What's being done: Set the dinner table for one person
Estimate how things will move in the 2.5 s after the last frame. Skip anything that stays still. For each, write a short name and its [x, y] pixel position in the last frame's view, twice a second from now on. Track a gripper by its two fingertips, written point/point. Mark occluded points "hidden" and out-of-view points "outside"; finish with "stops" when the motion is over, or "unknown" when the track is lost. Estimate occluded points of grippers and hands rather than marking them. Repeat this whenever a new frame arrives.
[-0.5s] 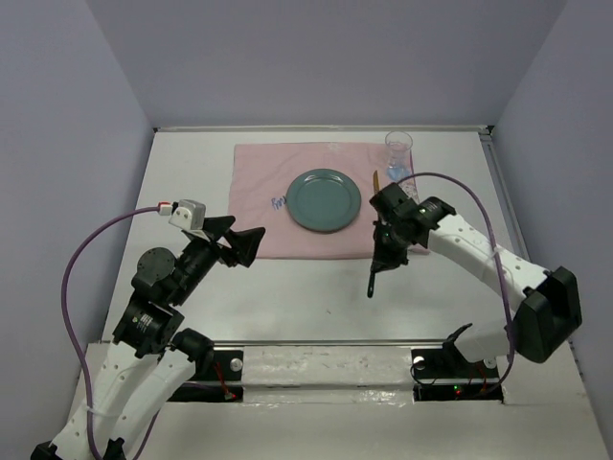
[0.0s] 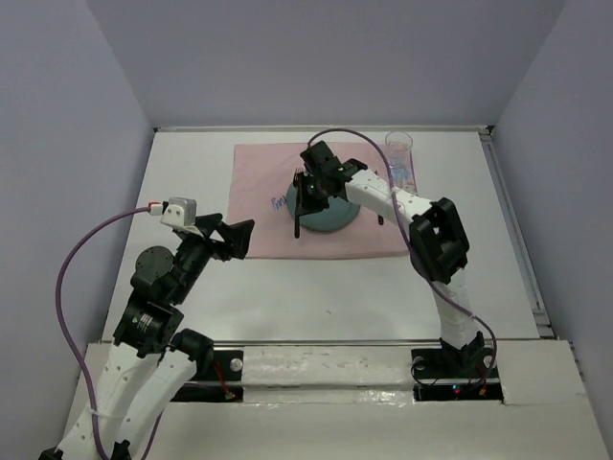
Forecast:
gold fork with dark handle: [298, 201] [265, 199] stops
robot's right gripper: [297, 215]/[298, 215] [266, 212]/[267, 212] [263, 214]/[263, 214] [266, 208]/[267, 208] [263, 207]/[273, 208] [275, 174]/[294, 173]

